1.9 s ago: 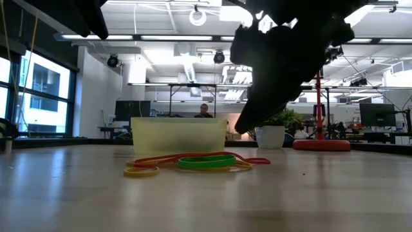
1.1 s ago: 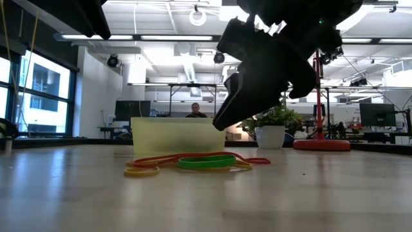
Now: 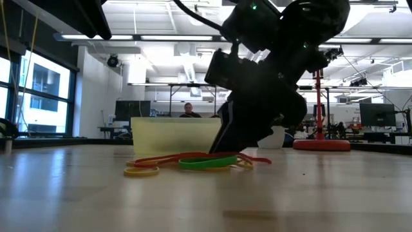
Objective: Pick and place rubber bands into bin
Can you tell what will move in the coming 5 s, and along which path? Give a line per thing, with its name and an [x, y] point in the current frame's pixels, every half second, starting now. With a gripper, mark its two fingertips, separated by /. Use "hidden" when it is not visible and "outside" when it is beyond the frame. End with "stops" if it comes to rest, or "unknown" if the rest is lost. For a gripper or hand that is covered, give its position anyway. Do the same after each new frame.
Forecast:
red rubber band: [190, 159] [187, 158] [186, 154] [198, 130] [203, 102] [239, 130] [286, 144] [335, 152] [358, 152] [345, 141] [331, 130]
red rubber band: [214, 159] [213, 158] [215, 154] [222, 135] [205, 112] [250, 136] [292, 151] [329, 161] [348, 167] [342, 166] [336, 165]
robot's right gripper: [215, 165]/[211, 163] [207, 167]/[207, 167] [209, 157]/[209, 157] [204, 104]/[204, 104] [205, 54]/[205, 54] [260, 104]/[260, 104] [384, 165]/[384, 165] outside outside/[400, 147] [392, 128]/[364, 136] [317, 94]/[320, 97]

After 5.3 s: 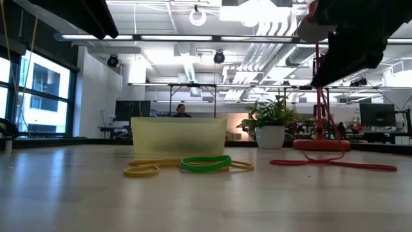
red rubber band: [323, 124] [341, 137] [352, 146] [352, 153] [336, 148] [313, 136] [288, 147] [274, 156] stops
robot's left gripper: [117, 38]/[107, 40] [120, 36]/[111, 39] [121, 36]/[112, 39] [121, 36]/[111, 39] [121, 35]/[112, 38] [120, 37]/[110, 38] [125, 39]/[117, 41] [145, 36]/[139, 38] stops
robot's right gripper: [313, 84]/[315, 85] [330, 105]/[330, 106] [359, 144]/[363, 153] [359, 152]/[369, 156] [352, 153]/[369, 157] [285, 96]/[297, 104] [291, 83]/[297, 92] [289, 127]/[292, 133] [277, 135]/[284, 147] [274, 135]/[276, 141] [268, 160]/[267, 161]

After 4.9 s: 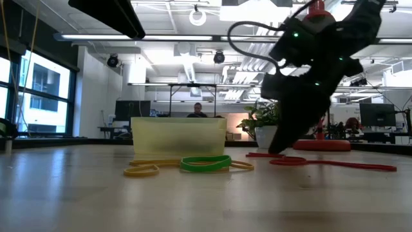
red rubber band: [274, 156] [274, 156] [275, 155] [279, 151] [279, 130] [268, 92] [249, 58] [235, 46] [213, 63] [190, 95] hidden
robot's left gripper: [144, 38]/[137, 39] [144, 38]/[137, 39] [144, 38]/[137, 39] [144, 38]/[137, 39] [144, 38]/[137, 39] [142, 39]/[134, 39] [126, 34]/[113, 31] [113, 23]/[95, 18] [114, 23]/[97, 18] [114, 23]/[97, 18] [116, 23]/[100, 19]
robot's right gripper: [273, 157]/[272, 159] [271, 173]/[270, 168] [274, 172]/[275, 169] [277, 162]/[278, 162] [278, 112]/[278, 112] [263, 60]/[263, 60] [243, 29]/[243, 29] [233, 9]/[233, 9] [209, 30]/[209, 30] [181, 62]/[181, 62] [181, 74]/[184, 80]

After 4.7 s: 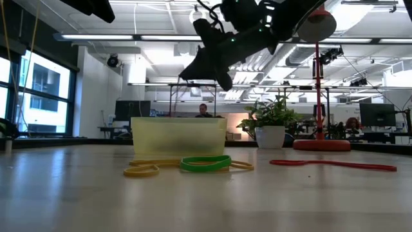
robot's left gripper: [114, 23]/[97, 18] [117, 24]/[102, 20] [116, 25]/[101, 22] [126, 25]/[111, 23] [146, 101]/[130, 103] [174, 130]/[166, 132] [191, 136]/[185, 139] [188, 148]/[178, 154] [189, 153]/[180, 160] [194, 158]/[189, 162] [199, 163]/[195, 167]
robot's right gripper: [181, 76]/[181, 76] [179, 70]/[185, 82] [182, 24]/[181, 41] outside/[213, 20] [295, 44]/[279, 61] [324, 55]/[310, 66] [358, 72]/[342, 83] [338, 74]/[329, 80] [336, 74]/[328, 80] [331, 73]/[325, 79] [332, 73]/[325, 79]

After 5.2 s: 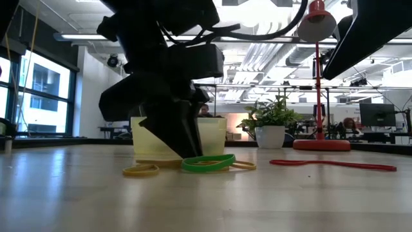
yellow rubber band: [196, 164] [196, 161] [198, 155] [207, 144] [226, 107] [222, 83] [215, 89] [211, 95] [198, 104] [186, 113] [182, 118]
robot's left gripper: [198, 162]/[194, 166] [191, 167]/[191, 167] [196, 143]/[196, 143] [213, 123]/[213, 123] [229, 74]/[229, 74] [231, 38]/[231, 38] [220, 51]/[220, 51] [203, 68]/[203, 68] [189, 76]/[189, 76] [182, 91]/[182, 91] [184, 93]/[184, 93]

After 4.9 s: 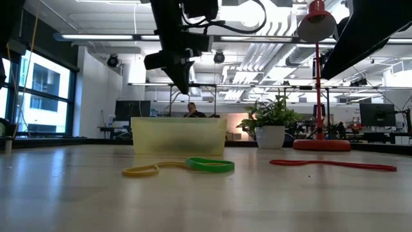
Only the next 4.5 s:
robot's left gripper: [183, 92]/[183, 92] [187, 93]/[182, 95] [204, 63]/[189, 62] [215, 113]/[204, 114] [204, 152]/[199, 155] [204, 151]/[201, 153] [203, 161]/[200, 163] [201, 164]/[198, 166] [195, 175]/[194, 175] [199, 159]/[199, 159]
robot's right gripper: [328, 72]/[323, 78] [327, 71]/[322, 78] [322, 70]/[319, 76] [326, 73]/[320, 77] [336, 71]/[328, 76] [334, 70]/[327, 76] stops

